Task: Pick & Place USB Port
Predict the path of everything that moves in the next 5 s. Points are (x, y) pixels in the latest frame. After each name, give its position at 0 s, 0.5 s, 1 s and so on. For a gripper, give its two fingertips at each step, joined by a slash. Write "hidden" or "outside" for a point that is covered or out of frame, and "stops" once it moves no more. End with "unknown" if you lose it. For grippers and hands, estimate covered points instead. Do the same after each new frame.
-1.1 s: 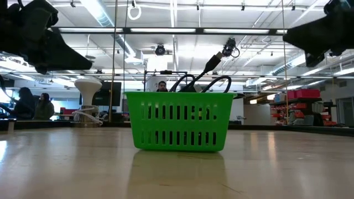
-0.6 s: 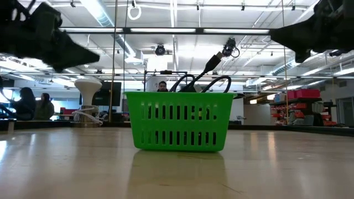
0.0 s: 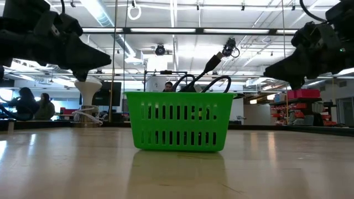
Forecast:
robot's left gripper: (112, 62)/(110, 58) (112, 60)/(110, 56) (100, 16)/(98, 11) outside outside outside outside outside (95, 50)/(93, 48) (90, 48)/(87, 45) (92, 44)/(89, 40)
robot's right gripper: (265, 70)/(263, 74) (265, 71)/(264, 74) (271, 39)/(269, 45) (286, 10)/(282, 16) (284, 13)/(281, 20) (282, 29)/(279, 33) (276, 48)/(274, 51) stops

